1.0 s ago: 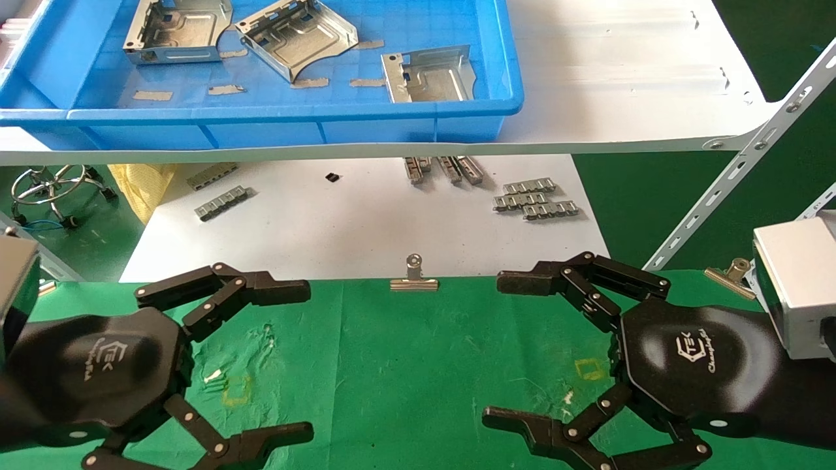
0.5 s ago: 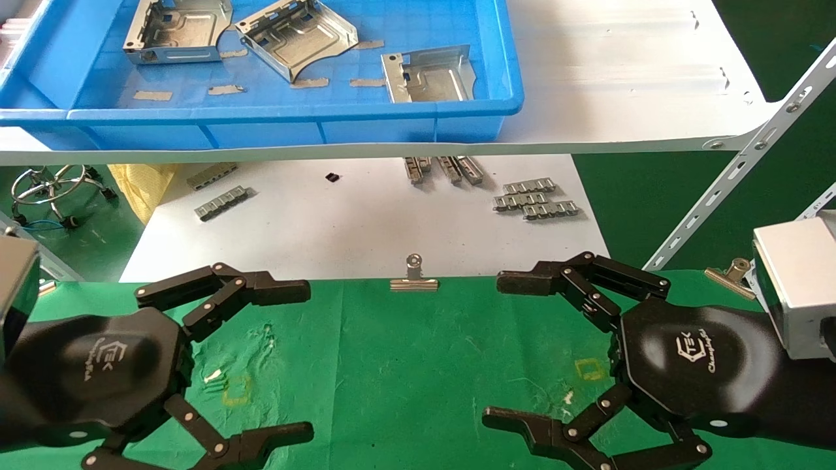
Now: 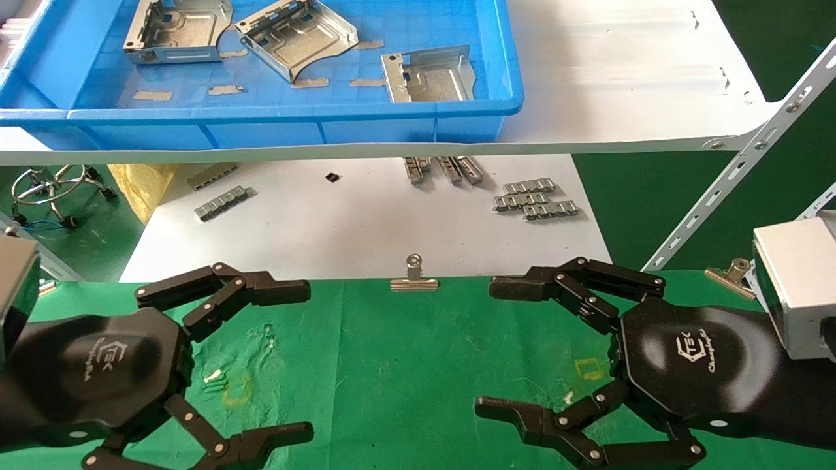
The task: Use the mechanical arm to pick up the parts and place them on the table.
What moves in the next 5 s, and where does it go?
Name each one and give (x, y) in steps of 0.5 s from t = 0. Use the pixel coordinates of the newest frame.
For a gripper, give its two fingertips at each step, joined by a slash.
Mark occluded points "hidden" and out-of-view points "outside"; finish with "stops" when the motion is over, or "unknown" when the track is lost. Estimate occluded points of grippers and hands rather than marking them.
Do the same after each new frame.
stamped metal bracket: (298, 37) (298, 37) (298, 37) (298, 37) (298, 37) (298, 37) (300, 38) (306, 40) (323, 27) (327, 70) (266, 244)
left gripper: (310, 290)/(312, 431) (310, 290)/(312, 431) (312, 213)/(324, 339) (319, 20)/(353, 110) (319, 5)/(334, 16) (299, 16)/(317, 37) (296, 8)/(310, 24) (299, 5)/(304, 9) (310, 0)/(315, 1) (321, 9)/(324, 20) (281, 166)/(283, 193)
right gripper: (490, 289)/(475, 406) (474, 307)/(465, 375) (469, 325)/(464, 352) stops

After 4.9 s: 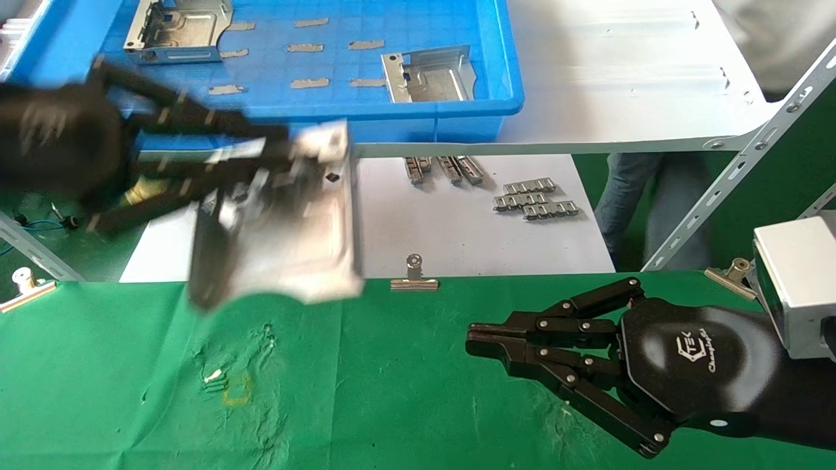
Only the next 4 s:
stamped metal bracket: (276, 217) (227, 355) (234, 370) (240, 385) stops
left gripper: (289, 132)/(291, 161) (251, 300)/(251, 321) (254, 312)/(253, 337) (257, 324)/(255, 352) (260, 270)/(274, 325) (251, 261)/(270, 330) (269, 257)/(286, 341) (286, 259)/(298, 356) (299, 271)/(306, 388)
right gripper: (468, 332)/(465, 346) (472, 311)/(464, 368) (485, 296)/(474, 392) (498, 282)/(483, 416) stops

